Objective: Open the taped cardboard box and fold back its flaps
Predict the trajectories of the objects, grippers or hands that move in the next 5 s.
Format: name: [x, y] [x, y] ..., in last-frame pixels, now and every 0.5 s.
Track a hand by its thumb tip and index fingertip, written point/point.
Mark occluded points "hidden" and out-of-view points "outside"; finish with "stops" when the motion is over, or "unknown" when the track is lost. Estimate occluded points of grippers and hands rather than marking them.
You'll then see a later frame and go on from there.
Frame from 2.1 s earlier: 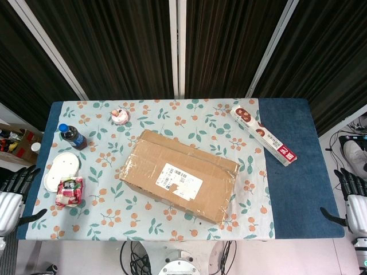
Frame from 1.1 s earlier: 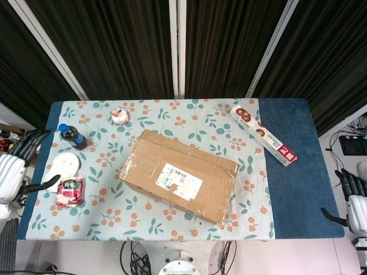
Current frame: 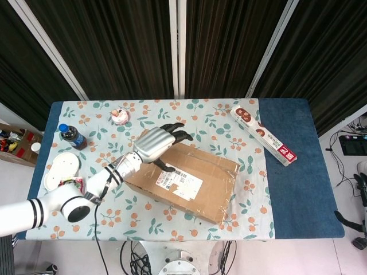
cardboard box: [179, 176] [179, 176] [179, 176] [179, 177] [178, 179] [173, 191] [178, 181] stops
left robot hand: [175, 170]/[192, 139] [179, 172]/[189, 146] [180, 175]/[189, 148] [177, 179]/[190, 148] [159, 191]/[176, 150] [128, 207]/[141, 160] [88, 193]/[90, 146] [55, 193]/[44, 150] [50, 196]/[36, 154] [49, 197]/[35, 155] [48, 199]/[33, 157]
right robot hand: [335, 211]/[354, 175] [334, 210]/[354, 174] [334, 208]/[354, 173] [333, 207]/[353, 172] [328, 205]/[345, 169] [319, 203]/[334, 166] [307, 195]/[317, 157] [261, 180]/[258, 138] [213, 190]/[196, 150] [193, 202]/[174, 163] [187, 203]/[169, 166]

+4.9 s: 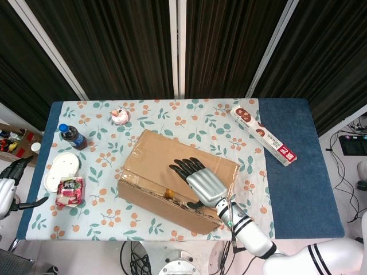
cardboard box: [178, 181] [178, 181] [179, 178] [181, 175] [184, 159] [182, 170] [181, 174] [181, 174] [181, 174] [181, 174] [176, 173]
left robot hand: [48, 198]/[33, 156] [46, 200]/[32, 158] [48, 199]/[33, 158] [48, 197]/[34, 155] [47, 195]/[33, 153] [49, 194]/[34, 153] [45, 195]/[29, 154] [41, 195]/[24, 155] [38, 195]/[19, 155] [36, 195]/[17, 155] [33, 196]/[14, 155]
right robot hand: [187, 204]/[169, 166] [187, 200]/[171, 166] [193, 191]/[179, 154] [213, 163]/[205, 120] [231, 131]/[227, 93] [226, 133]/[219, 94] [199, 158]/[181, 123] [181, 170]/[162, 139] [172, 163]/[152, 130] [149, 144]/[130, 109] [127, 133]/[108, 99]

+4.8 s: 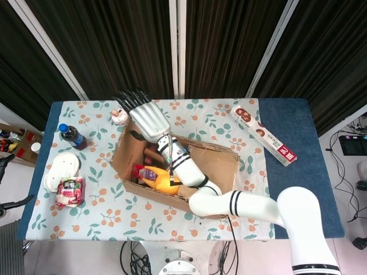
cardboard box: [178, 173] [174, 173] [179, 173] [181, 174] [181, 174] [181, 174] [181, 174] [183, 174] stops
left robot hand: [34, 196]/[15, 155] [31, 196]/[12, 156] [42, 197]/[25, 157] [46, 197]/[30, 157] [45, 198]/[29, 158] [46, 198]/[30, 158] [49, 197]/[33, 156] [53, 197]/[39, 155] [57, 197]/[44, 155] [60, 197]/[47, 155] [63, 197]/[49, 155]
right robot hand: [131, 132]/[114, 97] [120, 135]/[100, 101] [165, 142]/[144, 123] [184, 156]/[167, 149] [185, 166]/[173, 165] [187, 164]/[179, 165] [196, 158]/[186, 158] [215, 160]/[205, 165] [249, 174]/[235, 178] [291, 181]/[282, 188] [326, 186]/[322, 195]

